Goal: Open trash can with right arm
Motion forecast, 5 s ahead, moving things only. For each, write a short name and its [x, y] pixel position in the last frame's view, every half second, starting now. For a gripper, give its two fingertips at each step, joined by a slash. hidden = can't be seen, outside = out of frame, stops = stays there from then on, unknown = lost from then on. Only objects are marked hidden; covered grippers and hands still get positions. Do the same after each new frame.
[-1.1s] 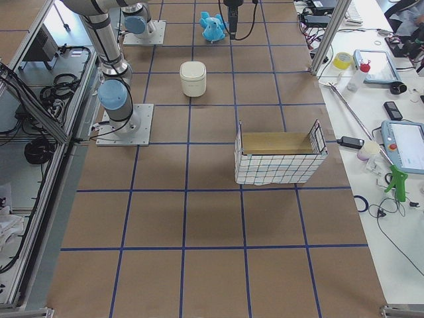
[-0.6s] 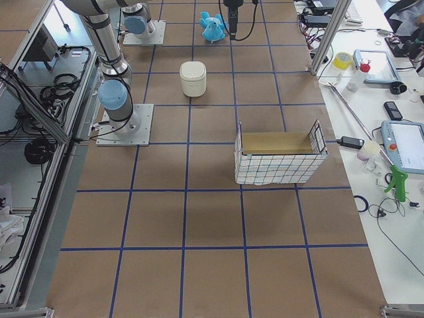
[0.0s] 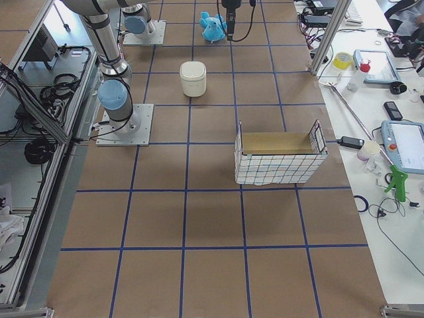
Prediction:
black gripper: [229, 40]/[231, 40] [216, 52]/[218, 52] [204, 63]/[205, 63] [195, 72]/[197, 72] [193, 74]/[195, 74] [198, 69]/[200, 69] [209, 58]/[210, 58] [220, 48]/[221, 48] [225, 44]/[226, 44] [227, 43]/[229, 43] [229, 42]/[231, 42]

